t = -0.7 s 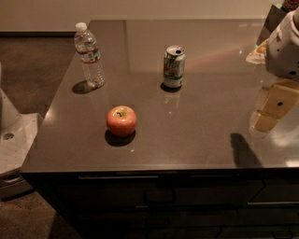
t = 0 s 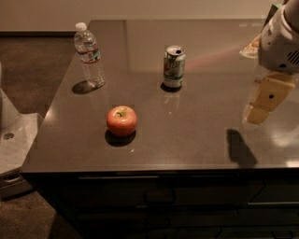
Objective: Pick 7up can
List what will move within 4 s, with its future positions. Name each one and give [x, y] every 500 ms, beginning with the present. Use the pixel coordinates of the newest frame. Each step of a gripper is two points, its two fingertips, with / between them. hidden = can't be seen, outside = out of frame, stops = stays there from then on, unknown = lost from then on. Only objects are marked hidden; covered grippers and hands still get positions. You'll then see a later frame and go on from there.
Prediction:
silver and green 7up can: [174, 67] [174, 67] [174, 67] [174, 67] [174, 67] [174, 67] [174, 67] [173, 64] [169, 55]
robot gripper: [249, 126]/[242, 53] [230, 109]/[230, 46] [212, 92]/[219, 40] [196, 80]/[208, 37] [184, 77]/[197, 40] [172, 75]/[186, 43] [167, 71]/[178, 51] [165, 66]/[172, 54] [162, 56]/[169, 45]

